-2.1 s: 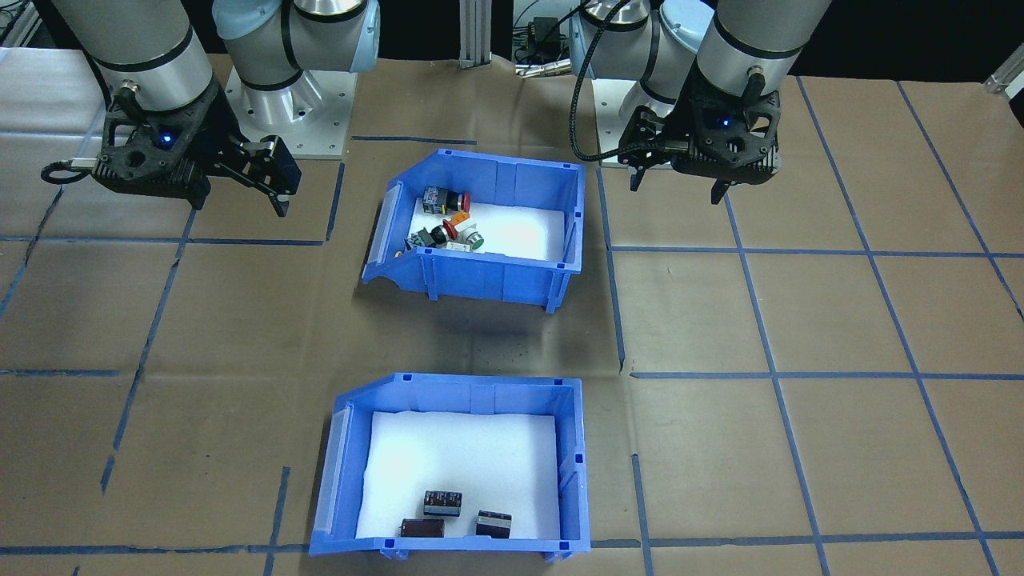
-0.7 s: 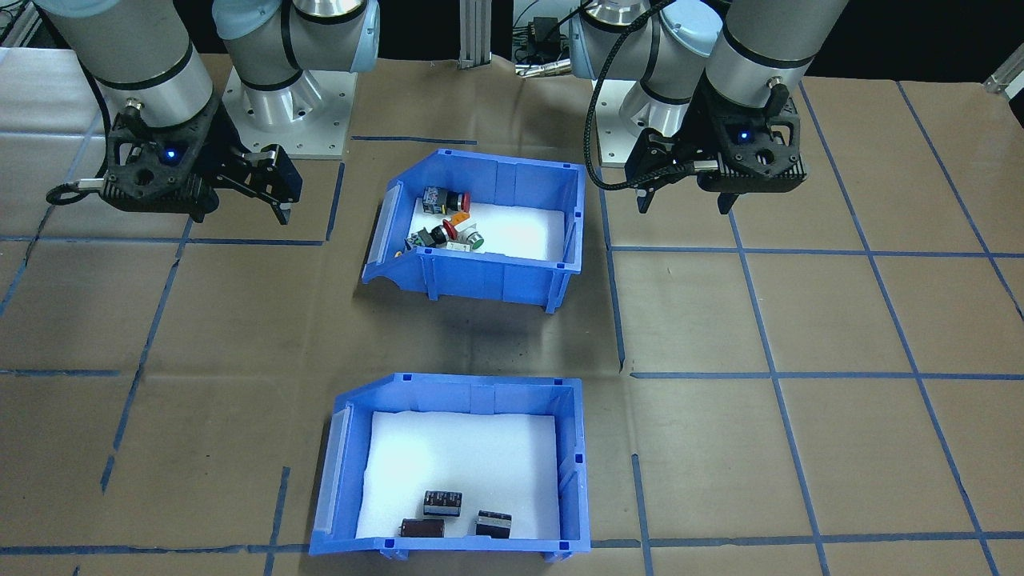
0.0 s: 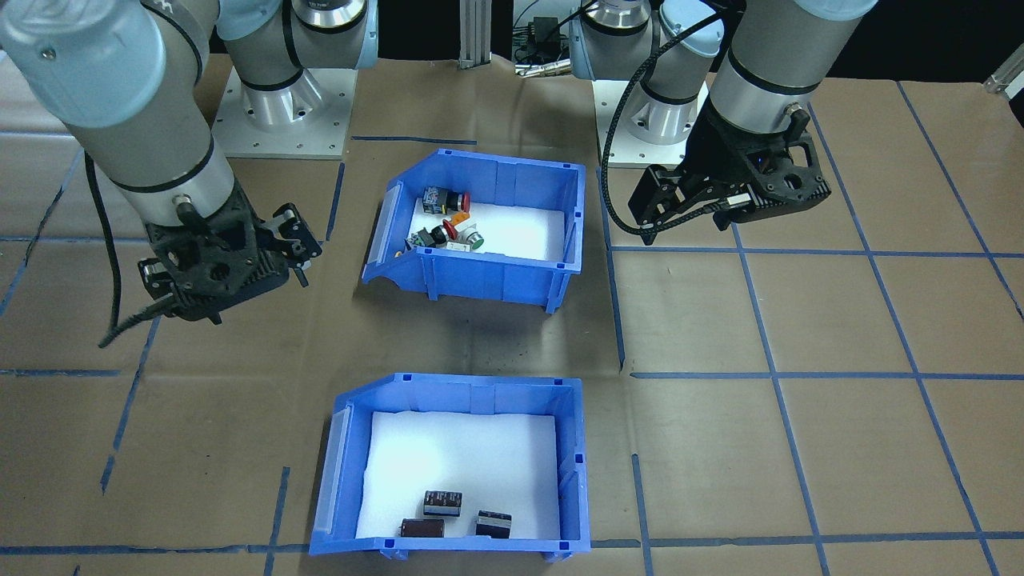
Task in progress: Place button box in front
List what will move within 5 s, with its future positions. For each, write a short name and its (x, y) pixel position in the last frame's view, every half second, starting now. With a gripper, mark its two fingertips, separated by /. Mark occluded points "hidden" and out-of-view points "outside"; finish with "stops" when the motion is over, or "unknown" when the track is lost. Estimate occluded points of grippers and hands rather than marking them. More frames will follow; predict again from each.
blue bin with push buttons: (478, 230) (478, 230) (478, 230) (478, 230) (478, 230) (478, 230) (478, 230) (478, 230) (478, 230) (477, 234) (476, 270)
blue bin with black capacitors: (454, 466) (454, 466) (454, 466) (454, 466) (454, 466) (454, 462) (426, 463) (325, 478) (224, 493) (119, 495) (80, 456)
left gripper: (216, 323)/(306, 286) (287, 374)/(357, 328) (355, 395)/(403, 355) (421, 412)/(448, 379) (488, 429)/(493, 403) (484, 421)/(487, 405) (451, 419)/(454, 410) (346, 431)/(350, 421) (240, 443)/(246, 432) (97, 444)/(105, 433) (44, 402)/(53, 391)
right gripper: (648, 243)/(723, 229) (642, 250)/(701, 219) (603, 226)/(646, 197) (558, 196)/(585, 173) (514, 166)/(525, 149) (512, 179)/(518, 166) (510, 189)/(513, 180) (509, 196)/(511, 187) (507, 203)/(509, 195) (503, 196)/(504, 190) (502, 226)/(503, 219)

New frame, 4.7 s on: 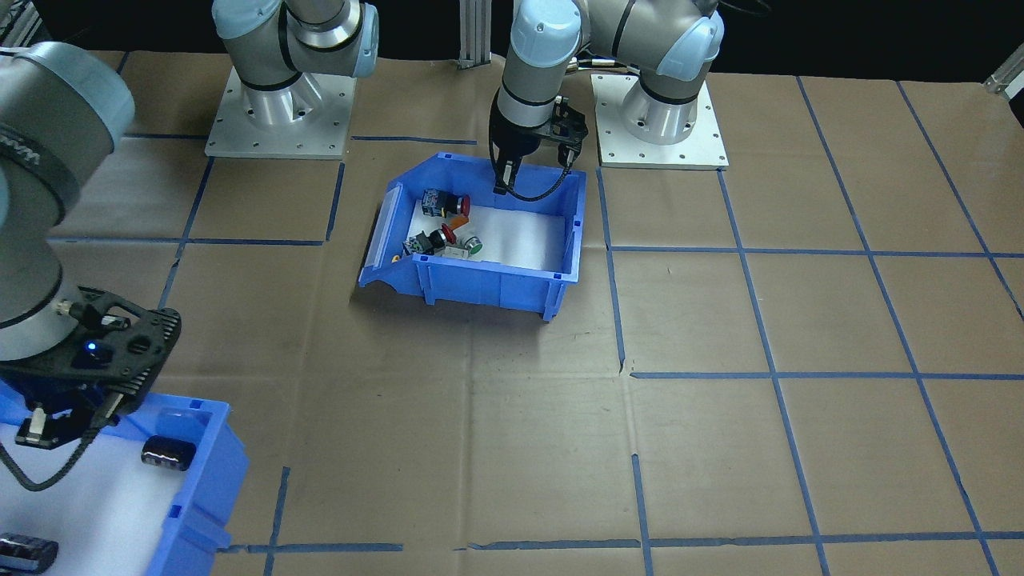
blue bin with push buttons: (477, 235) (475, 296) (473, 357) (469, 405) (461, 435) (454, 465) stops
blue bin with black capacitors: (74, 496) (84, 426) (95, 357) (108, 313) (125, 303) (142, 293) (158, 286) (174, 281) (202, 274) (258, 263) (314, 253)
left gripper: (35, 445)/(45, 434) (50, 370)/(58, 360) (65, 294)/(72, 286) (82, 247)/(88, 239) (101, 238)/(107, 230) (120, 229)/(125, 221) (139, 225)/(144, 217) (158, 221)/(163, 215) (191, 217)/(196, 210) (261, 208)/(265, 202) (331, 200)/(333, 194)
right gripper: (501, 194)/(502, 187) (502, 250)/(504, 243) (503, 306)/(506, 298) (500, 352)/(503, 344) (492, 386)/(495, 377) (483, 419)/(486, 410) (491, 410)/(501, 393) (501, 393)/(521, 367) (528, 361)/(561, 332) (595, 293)/(656, 274) (662, 225)/(751, 216)

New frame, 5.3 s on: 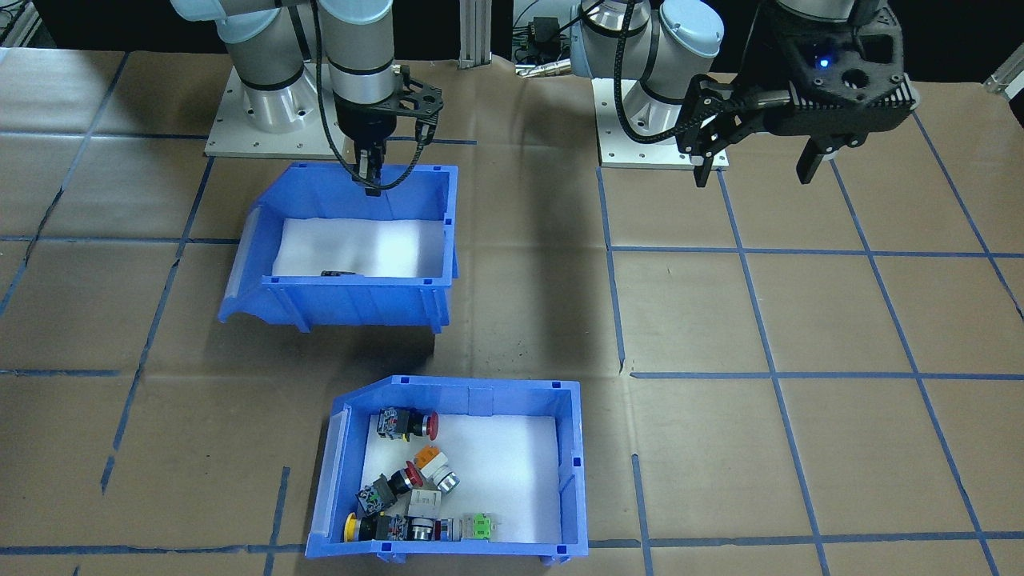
blue bin with black capacitors: (346, 246) (376, 246) (406, 246) (415, 248) stops
left gripper: (371, 195)/(373, 189) (399, 197)/(401, 190) (427, 198)/(429, 192) (414, 202)/(423, 190) (385, 207)/(403, 187) (356, 212)/(384, 184) (274, 233)/(327, 203) (183, 257)/(265, 226) (161, 254)/(248, 238) (150, 245)/(239, 250) (154, 242)/(244, 255)
right gripper: (701, 186)/(805, 182) (671, 172)/(768, 178) (641, 159)/(732, 173) (631, 150)/(720, 166) (630, 143)/(719, 159) (629, 135)/(717, 151) (634, 142)/(724, 157) (641, 151)/(732, 164) stops

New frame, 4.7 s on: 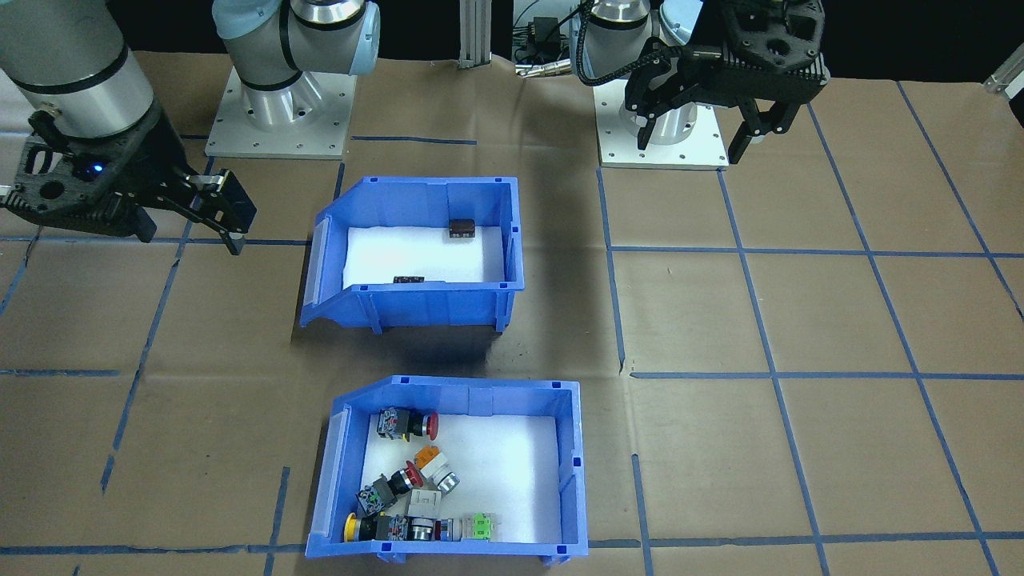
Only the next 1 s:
left gripper: (146, 242)/(235, 254) (160, 242)/(250, 255) (175, 243)/(265, 256)

